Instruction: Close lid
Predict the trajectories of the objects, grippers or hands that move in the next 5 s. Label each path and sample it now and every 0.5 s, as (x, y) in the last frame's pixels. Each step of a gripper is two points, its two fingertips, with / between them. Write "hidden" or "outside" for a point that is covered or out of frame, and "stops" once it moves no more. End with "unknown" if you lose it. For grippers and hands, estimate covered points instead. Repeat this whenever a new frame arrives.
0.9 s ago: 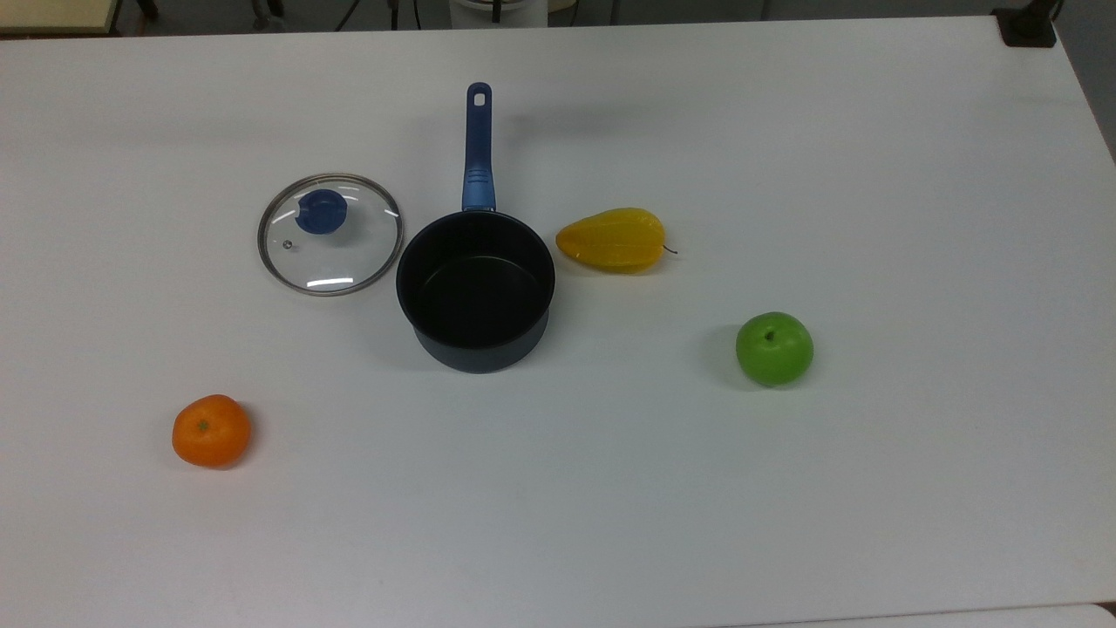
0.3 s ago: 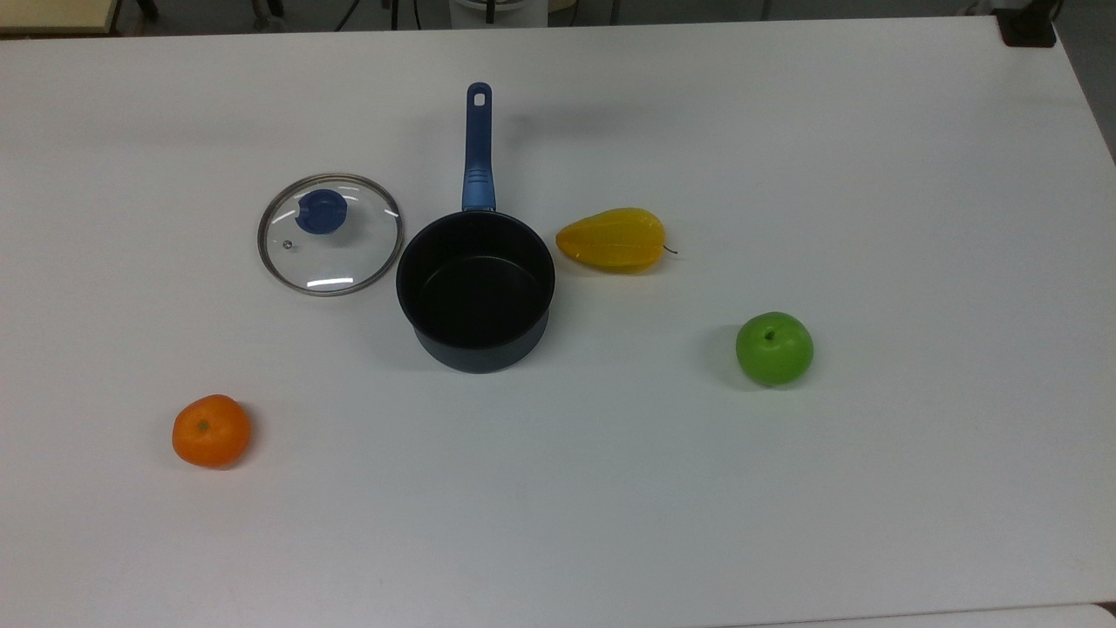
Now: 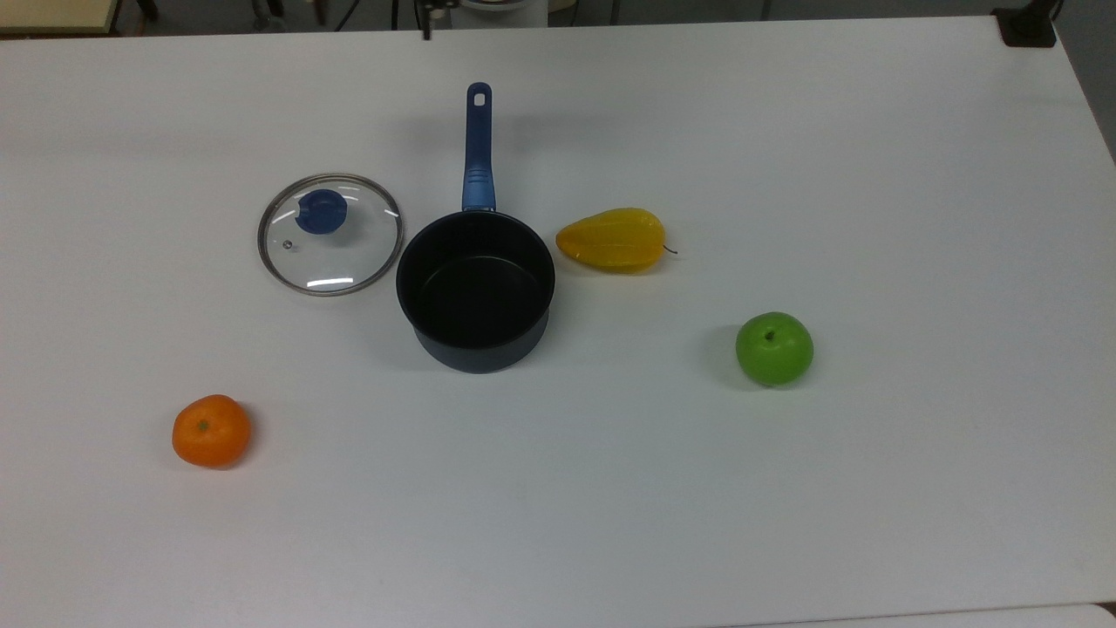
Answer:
glass lid with blue knob: (331, 234) (331, 234) (331, 234) (331, 234) (322, 236) (298, 225) (317, 209) (400, 220) (442, 255) (467, 272) (473, 274)
gripper: (326, 20)/(421, 32) (251, 93)/(339, 98) (264, 169)/(343, 171) (278, 210)/(350, 211) (291, 215)/(341, 215) (266, 203)/(317, 205) (278, 172)/(335, 175) (378, 194)/(435, 190) (429, 245)/(483, 238) (433, 248)/(487, 241) (445, 251)/(498, 243)

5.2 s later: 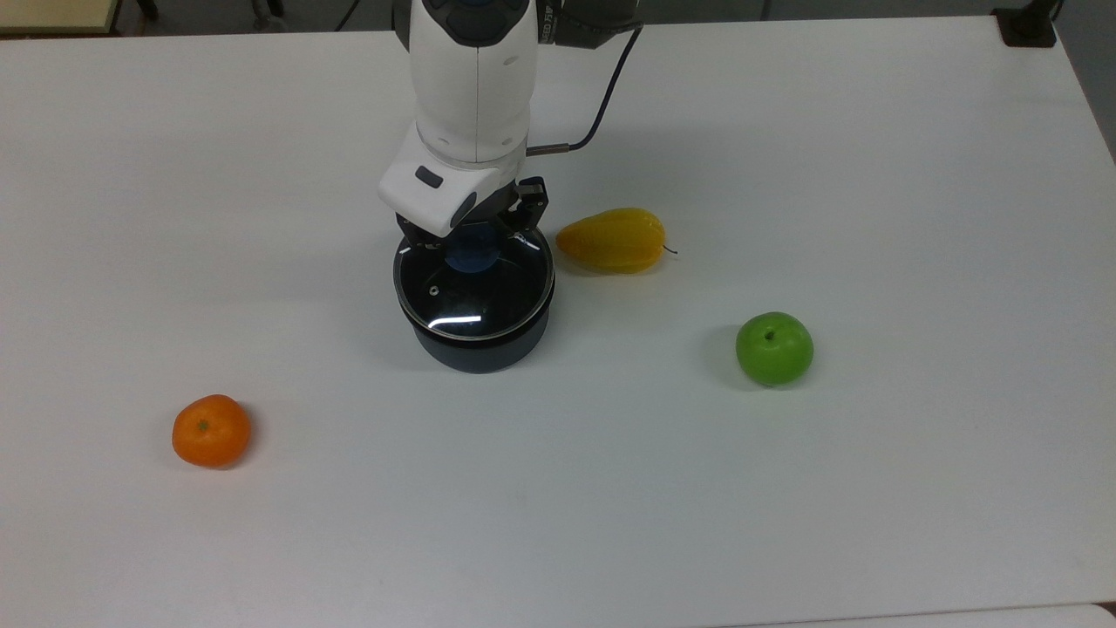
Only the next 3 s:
gripper: (444, 251)/(498, 244) (445, 252)/(498, 244) (445, 252)/(497, 245) (444, 252)/(497, 245) (445, 256)/(498, 249) (431, 253)/(511, 244) (411, 234)/(499, 232)

